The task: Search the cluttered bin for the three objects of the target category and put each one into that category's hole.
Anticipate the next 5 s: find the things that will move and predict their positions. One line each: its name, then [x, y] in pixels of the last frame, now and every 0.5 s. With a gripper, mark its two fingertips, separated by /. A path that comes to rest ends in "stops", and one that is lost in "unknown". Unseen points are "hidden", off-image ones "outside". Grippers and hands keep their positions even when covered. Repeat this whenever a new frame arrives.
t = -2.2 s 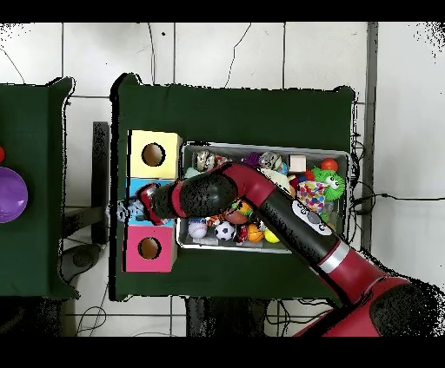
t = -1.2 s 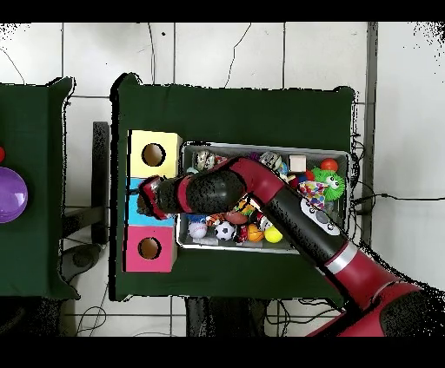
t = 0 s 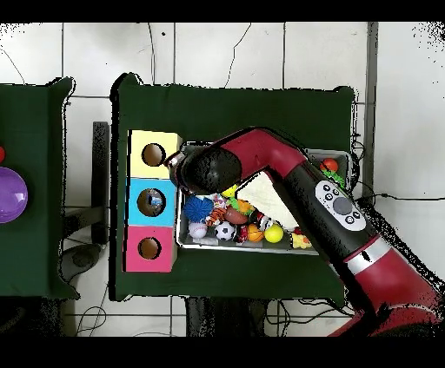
gripper: [177, 181]/[168, 169] [194, 166]/[185, 154] [218, 161]/[211, 147] [234, 163]/[230, 149] [241, 158]/[239, 144] [235, 158]/[234, 144] [221, 170]/[221, 156] [219, 187]/[220, 174] [211, 196]/[212, 183] [195, 185]/[198, 172] [193, 180]/[193, 180]

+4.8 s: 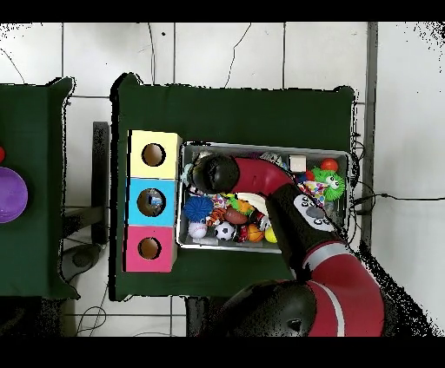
light blue cloth: [199, 180] [199, 180] [207, 181] [225, 194] [240, 196] [243, 194] [236, 187] [217, 166] [199, 166] [192, 165] [197, 168]
gripper: [191, 185]/[194, 172] [195, 181]/[195, 181] [203, 181]/[203, 181] [227, 204]/[227, 204] [246, 201]/[246, 201] [254, 198]/[254, 198] [249, 191]/[249, 191] [219, 160]/[219, 160] [190, 163]/[190, 163] [184, 167]/[184, 167] [189, 168]/[189, 168]

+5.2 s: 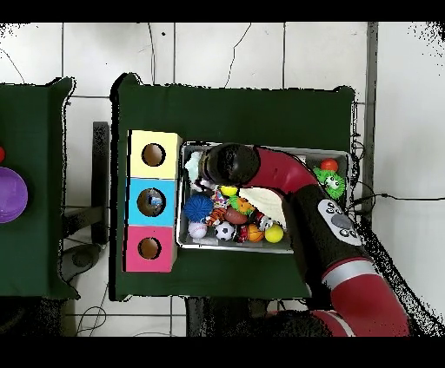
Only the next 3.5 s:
light blue cloth: [201, 170] [210, 177] [210, 177] [211, 178] stops
gripper: [202, 174]/[202, 174] [222, 190]/[222, 187] [221, 194]/[224, 181] [232, 200]/[235, 187] [255, 194]/[259, 181] [280, 185]/[284, 171] [288, 188]/[292, 175] [285, 191]/[289, 178]

